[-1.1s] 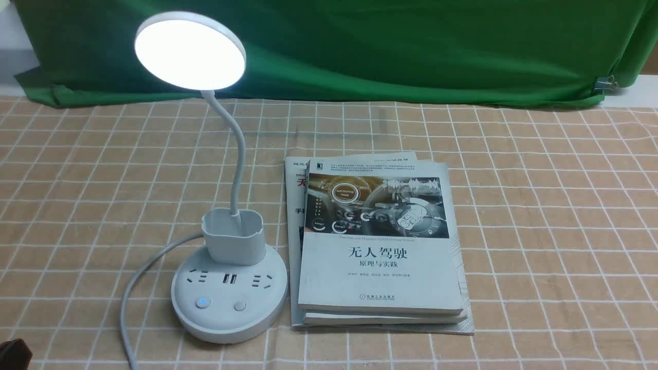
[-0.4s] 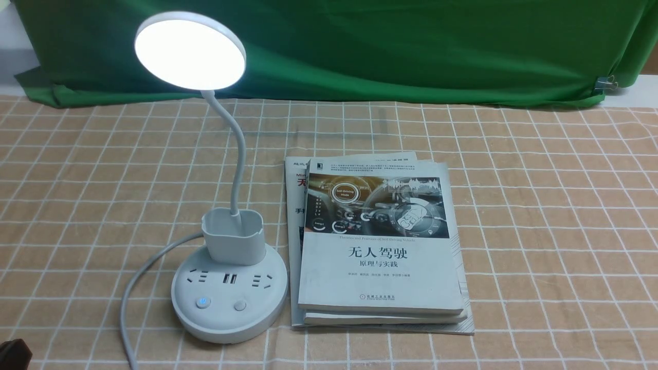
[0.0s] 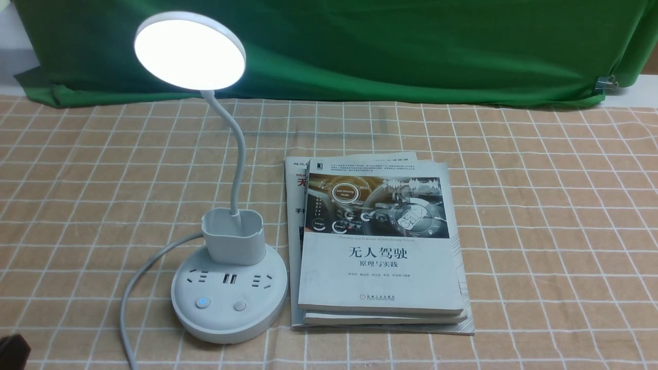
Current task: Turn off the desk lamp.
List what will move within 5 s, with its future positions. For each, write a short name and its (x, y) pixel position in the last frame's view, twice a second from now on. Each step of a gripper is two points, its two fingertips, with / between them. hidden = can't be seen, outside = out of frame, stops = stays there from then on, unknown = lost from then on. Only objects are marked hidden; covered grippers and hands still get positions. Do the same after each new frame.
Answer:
robot's left gripper: (3, 354)/(3, 354) outside (73, 294)/(74, 294) (187, 326)/(187, 326) (215, 303)/(216, 303) (245, 318)/(245, 318) (247, 311)/(247, 311) (239, 303)/(239, 303) (240, 315)/(241, 315) (244, 300)/(244, 300) (247, 317)/(247, 317)

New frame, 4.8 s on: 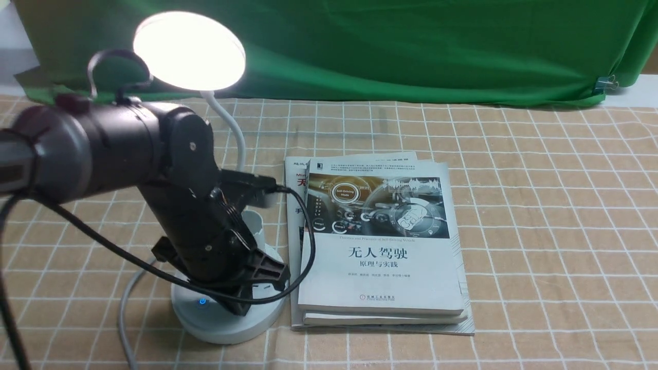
robot's left gripper: (246, 312)/(246, 312) (246, 306)/(246, 306) (244, 294)/(244, 294) (192, 331)/(193, 332) (130, 344)/(130, 344) (126, 350)/(127, 351) (27, 341)/(28, 341) (11, 357)/(12, 357) stops

